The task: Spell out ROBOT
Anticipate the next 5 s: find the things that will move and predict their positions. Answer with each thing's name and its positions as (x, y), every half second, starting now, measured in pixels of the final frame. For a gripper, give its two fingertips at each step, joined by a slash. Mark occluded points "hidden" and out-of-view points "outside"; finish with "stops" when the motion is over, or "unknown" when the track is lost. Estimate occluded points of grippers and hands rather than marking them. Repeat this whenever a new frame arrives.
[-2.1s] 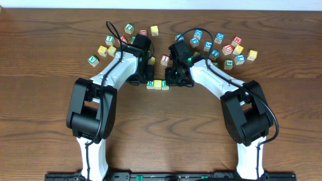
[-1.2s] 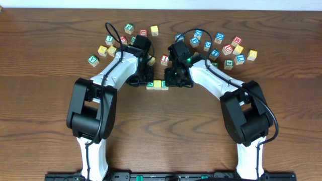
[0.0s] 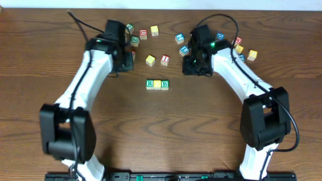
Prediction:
yellow O block: hidden (197, 57) (197, 57) (197, 57) (197, 57) (196, 58) (197, 64) (192, 74) (183, 82) (177, 85) (175, 85)
robot's left gripper: (121, 66)/(124, 65) (87, 54)/(101, 51) (79, 55)/(104, 50) stops
robot's right gripper: (184, 70)/(192, 70) (187, 34)/(198, 34) (195, 37)/(205, 38) (196, 47)/(208, 50) (194, 51)/(204, 54) (194, 54)/(201, 56) (195, 61)/(199, 62) (188, 75)/(193, 75) (180, 82)/(185, 82) (175, 84)/(179, 84) (172, 84)/(177, 83)

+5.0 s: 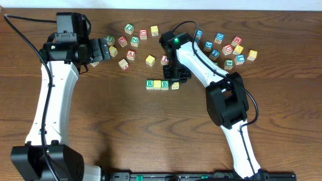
robot's right gripper: (172, 84)/(177, 83) (170, 85)/(179, 84) (171, 81)/(180, 80) (181, 69)/(190, 68) (190, 66)/(199, 65) (184, 80)/(191, 79) (178, 89)/(186, 87) (178, 91)/(184, 90) (174, 98)/(174, 98) (170, 94)/(171, 94) (172, 94)/(172, 94)

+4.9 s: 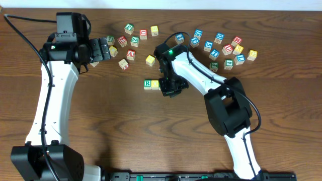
robot's right gripper: (171, 95)/(171, 95) (180, 82)/(181, 82) (179, 85)/(179, 85) (177, 86)/(178, 85) (175, 86)/(176, 86) (180, 91)/(180, 91) (172, 92)/(172, 92) (170, 90)/(170, 90) (172, 85)/(172, 85) (171, 70)/(171, 70) (172, 73)/(172, 73)

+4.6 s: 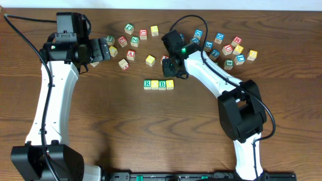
robot's right gripper: (171, 71)/(171, 71) (171, 73)/(171, 73) (171, 75)/(171, 75) (171, 76)/(171, 76) (171, 77)/(171, 77) (170, 77)/(170, 77) (171, 76)/(171, 76) (182, 82)/(182, 82) (176, 84)/(176, 84) (174, 84)/(174, 84) (177, 80)/(177, 80)

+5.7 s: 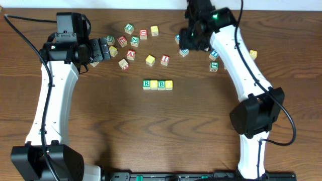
blue T block: (214, 55) (214, 55) (214, 55) (214, 55) (214, 55) (214, 55) (214, 55) (214, 55) (204, 58) (195, 60) (187, 74)
robot's right gripper: (181, 44)/(192, 43) (188, 30)/(200, 31) (204, 31)/(216, 34) (210, 42)/(221, 46) (214, 41)/(226, 46) (211, 48)/(221, 52) (211, 52)/(219, 56) (212, 53)/(219, 56) (210, 52)/(215, 54) (192, 57)/(197, 58) (182, 76)/(188, 75)

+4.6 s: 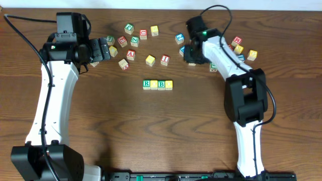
blue T block: (193, 61) (185, 77) (183, 83) (181, 84) (181, 84) (181, 84) (181, 84) (180, 85) (178, 85) stops
robot's right gripper: (189, 60)/(194, 61) (182, 78)/(188, 78) (179, 84)/(185, 84) (175, 85)/(184, 85) (176, 78)/(186, 78) (190, 72)/(200, 73) (189, 80)/(198, 81) (188, 83)/(196, 84) (184, 84)/(192, 84) (183, 83)/(191, 84) (185, 87)/(193, 88)

